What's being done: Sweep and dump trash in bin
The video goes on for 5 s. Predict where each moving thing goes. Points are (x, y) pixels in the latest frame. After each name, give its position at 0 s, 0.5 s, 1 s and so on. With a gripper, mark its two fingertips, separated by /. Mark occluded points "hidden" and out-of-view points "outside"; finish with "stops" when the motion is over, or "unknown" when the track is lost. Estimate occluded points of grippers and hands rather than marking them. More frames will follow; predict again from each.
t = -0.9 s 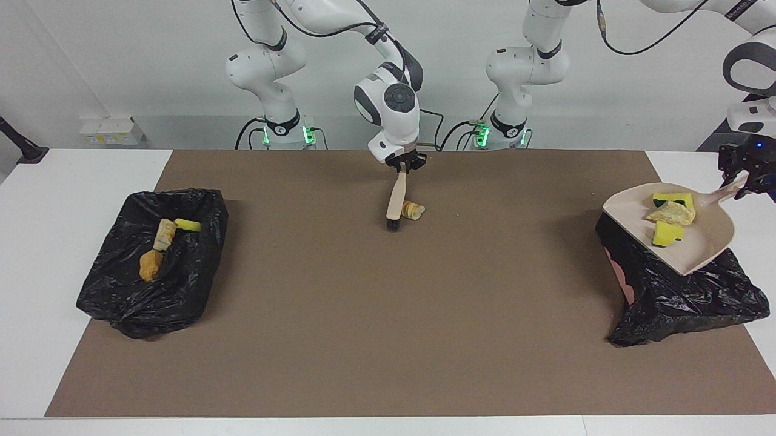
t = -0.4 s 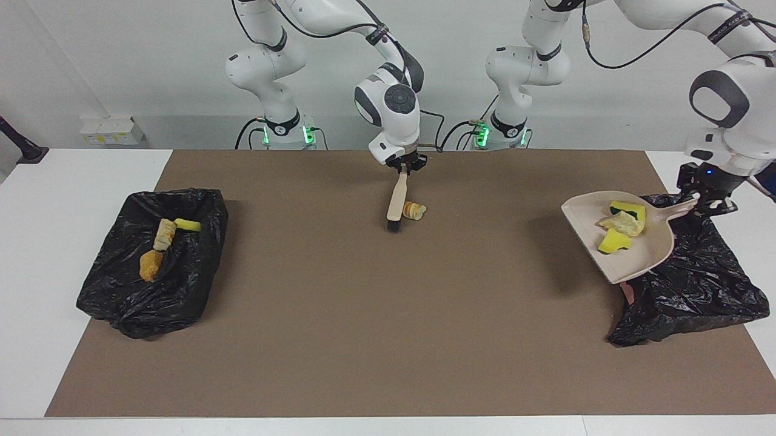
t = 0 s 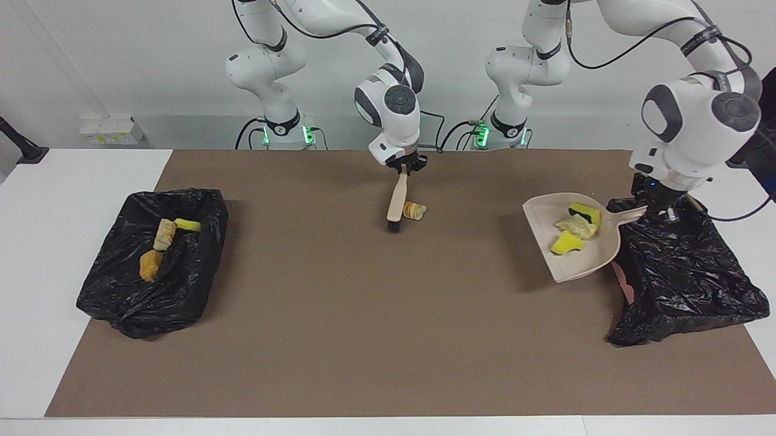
beige dustpan: (576, 234) (500, 224) (478, 226) (478, 226) (485, 227) (517, 229) (567, 230) (680, 227) (720, 226) (732, 229) (738, 223)
beige brush with black bristles: (396, 196) (396, 196) (396, 196) (426, 202) (428, 194) (414, 182) (412, 177) stops
striped pastry piece: (413, 211) (413, 211) (413, 211) (444, 221) (459, 222) (486, 222) (533, 223) (640, 226) (677, 226) (653, 236) (645, 239)
yellow and dark green sponge piece: (584, 214) (511, 210) (488, 214) (485, 213) (494, 214) (526, 215) (575, 214) (676, 206) (717, 204) (702, 212) (682, 216)
pale bread scrap: (576, 225) (499, 219) (478, 223) (475, 223) (483, 223) (515, 224) (566, 223) (676, 217) (716, 214) (685, 226) (675, 233)
yellow sponge piece: (566, 243) (488, 234) (466, 235) (464, 235) (472, 236) (505, 238) (559, 240) (681, 236) (722, 233) (683, 251) (670, 257)
robot's left gripper: (593, 212)/(597, 222) (539, 213)/(541, 223) (527, 212)/(530, 221) (527, 212)/(530, 221) (534, 213)/(537, 222) (572, 216)/(576, 226) (659, 205)/(668, 214) (737, 188)/(750, 195) outside outside outside
robot's right gripper: (400, 172)/(408, 173) (399, 170)/(407, 171) (406, 171)/(413, 172) (441, 176)/(449, 176) (445, 161)/(453, 161) (406, 152)/(415, 152) (408, 151)/(416, 151) (403, 153)/(418, 154) (394, 146)/(424, 147) (353, 152)/(388, 152) (295, 163)/(334, 161)

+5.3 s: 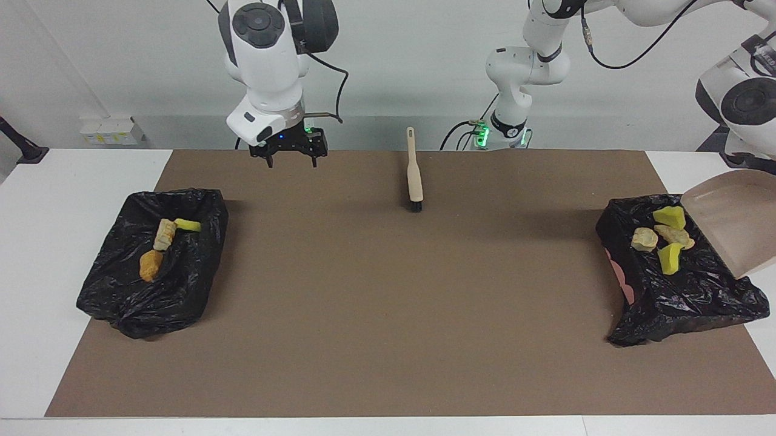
beige dustpan: (741, 218) (675, 230) (581, 254) (522, 266) (492, 275) (440, 295) (433, 296) stops
robot's left gripper: outside (714, 178)/(728, 186) (604, 195)/(618, 201) (514, 207)/(527, 209) (443, 232)/(455, 233) (429, 240)/(441, 240) (422, 242)/(434, 242) (437, 232)/(471, 233) (523, 196)/(563, 200) (590, 159)/(633, 163) (606, 150)/(649, 153)
robot's right gripper: (255, 165)/(296, 166) (194, 167)/(237, 170) (188, 159)/(233, 163) (181, 155)/(226, 158) (176, 144)/(221, 146) stops

